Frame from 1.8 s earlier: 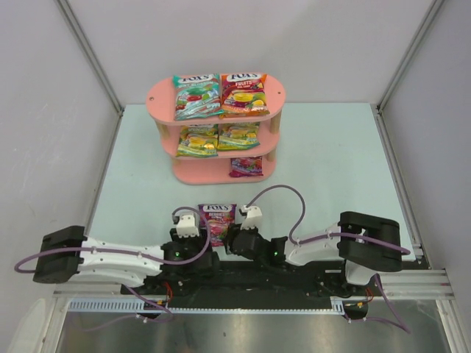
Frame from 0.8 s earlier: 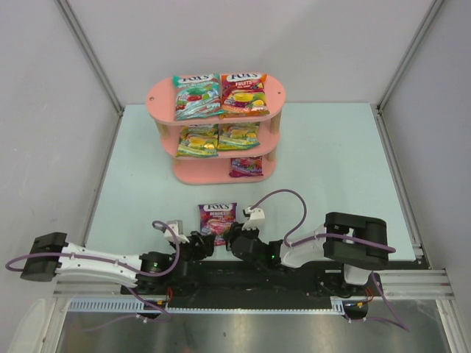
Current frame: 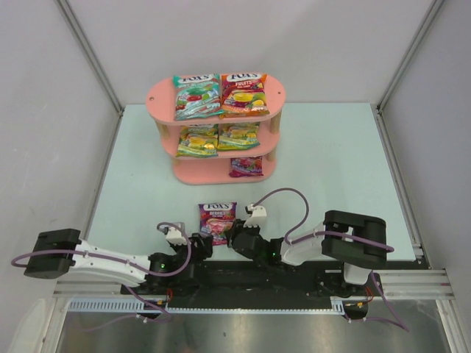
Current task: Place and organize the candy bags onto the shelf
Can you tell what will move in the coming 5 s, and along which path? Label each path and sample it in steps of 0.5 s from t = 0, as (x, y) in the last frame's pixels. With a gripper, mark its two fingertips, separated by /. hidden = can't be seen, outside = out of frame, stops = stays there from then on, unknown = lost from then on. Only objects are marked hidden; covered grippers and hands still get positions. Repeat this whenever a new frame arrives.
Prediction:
purple Fox's berries candy bag: (218, 224) (218, 224) (218, 221) (217, 210) (210, 193) (210, 176) (212, 167) stops
robot's left gripper: (196, 236)/(211, 234) (199, 237)/(211, 236) (206, 235)/(206, 235) (207, 221)/(207, 221) (201, 206)/(201, 206) (201, 187)/(201, 187) (201, 176)/(201, 176) (198, 172)/(198, 172) (191, 170)/(199, 169) (183, 177)/(196, 174) (174, 185)/(197, 181)
robot's right gripper: (227, 231)/(236, 230) (230, 230)/(235, 230) (234, 229)/(234, 229) (235, 213)/(235, 213) (227, 193)/(227, 193) (225, 181)/(225, 181) (225, 170)/(225, 170) (223, 168)/(223, 168) (218, 168)/(224, 167) (211, 183)/(218, 180) (241, 202)/(263, 193)

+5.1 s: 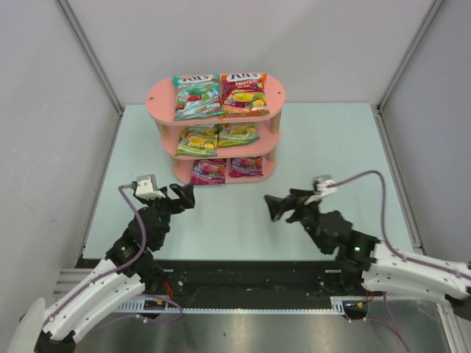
robot's left gripper: (168, 187)/(192, 183) (159, 203)/(183, 196) (158, 203)/(181, 195) (178, 176)/(202, 172) (179, 158)/(203, 153) (183, 156)/(208, 153) (183, 154)/(207, 150) (182, 150)/(207, 147) (185, 150)/(210, 149) (188, 147)/(213, 146) (179, 142)/(205, 140)
robot's right gripper: (266, 196)/(289, 190) (306, 201)/(331, 200) stops

